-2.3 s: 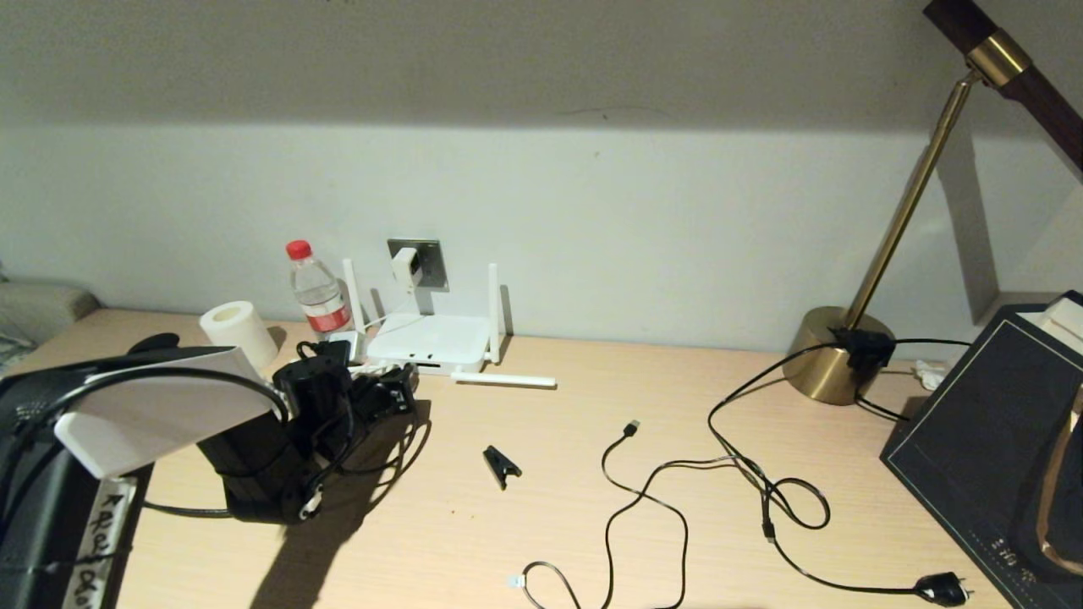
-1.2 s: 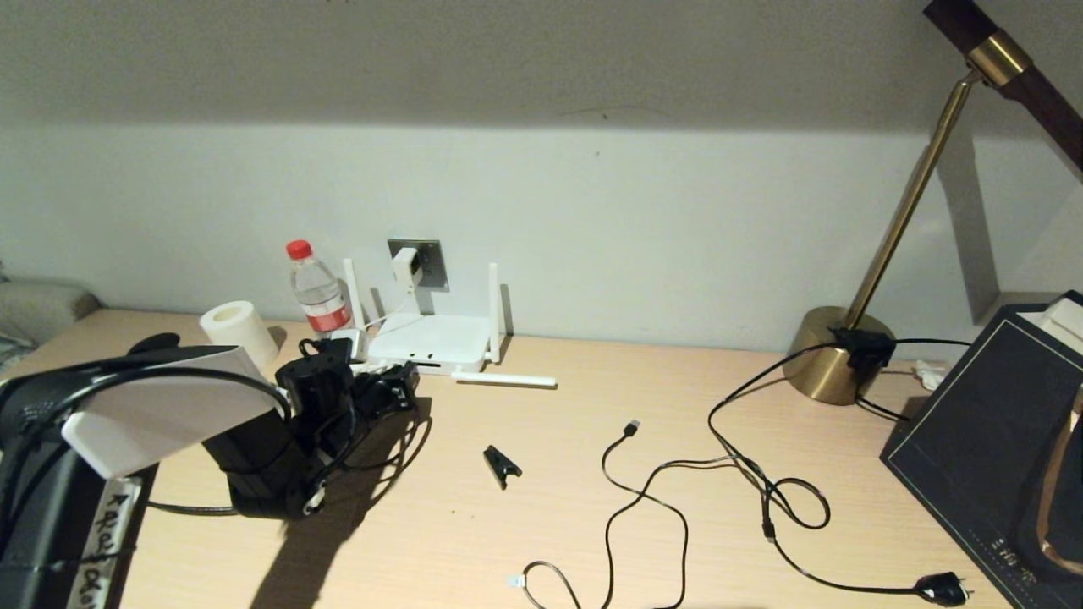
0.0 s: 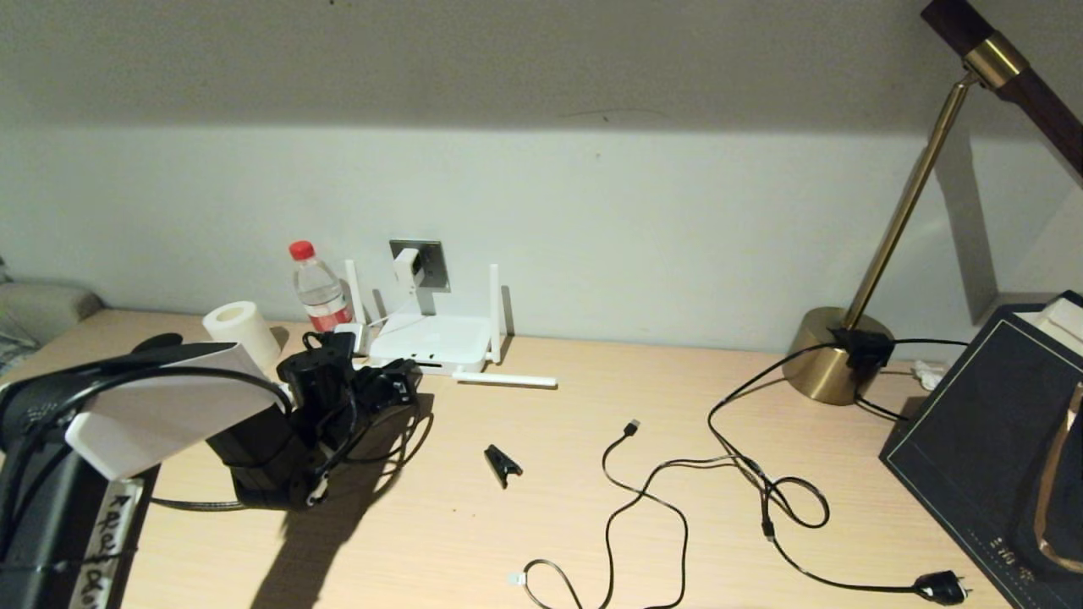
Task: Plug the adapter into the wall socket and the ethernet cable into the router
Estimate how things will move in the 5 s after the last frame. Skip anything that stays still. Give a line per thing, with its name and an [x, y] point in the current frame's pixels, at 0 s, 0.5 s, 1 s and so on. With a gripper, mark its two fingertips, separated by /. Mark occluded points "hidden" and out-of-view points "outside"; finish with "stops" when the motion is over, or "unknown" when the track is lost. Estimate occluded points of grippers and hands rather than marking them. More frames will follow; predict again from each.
robot's left gripper: [412, 361]/[414, 362] [411, 364]/[413, 364] [411, 368]/[413, 368] [410, 373]/[413, 373] [410, 369]/[412, 369] [408, 364]/[409, 364] [407, 364]/[408, 364] [406, 363]/[408, 363] [403, 350]/[404, 350] [403, 344]/[405, 344] [399, 331]/[401, 332]

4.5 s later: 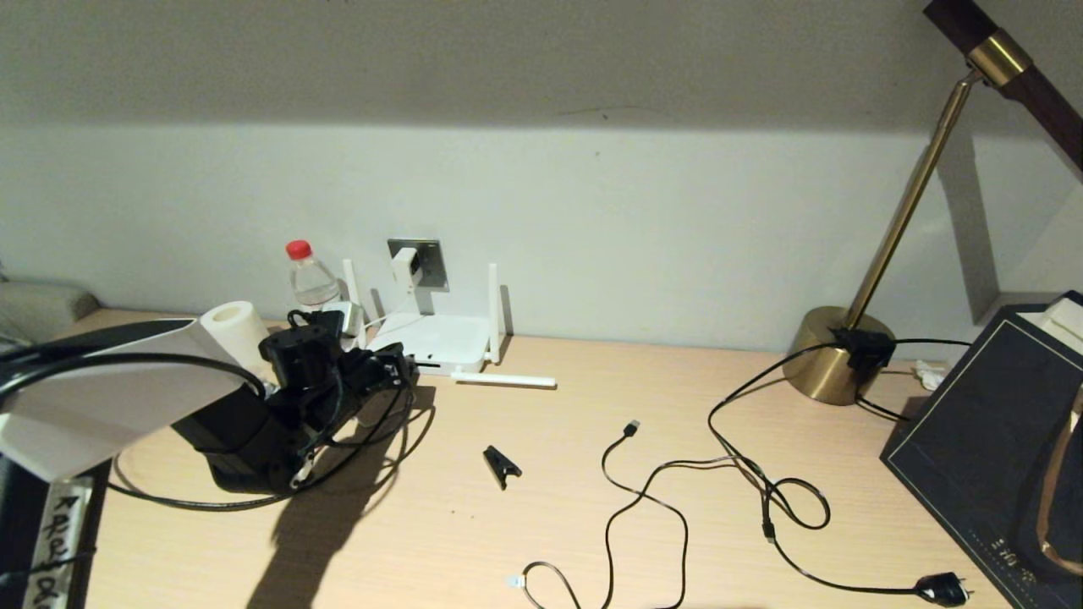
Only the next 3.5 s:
robot's left gripper: [403, 344]/[405, 344] [397, 328]/[399, 328] [272, 321]/[274, 322] [165, 599]/[167, 601] outside outside outside outside

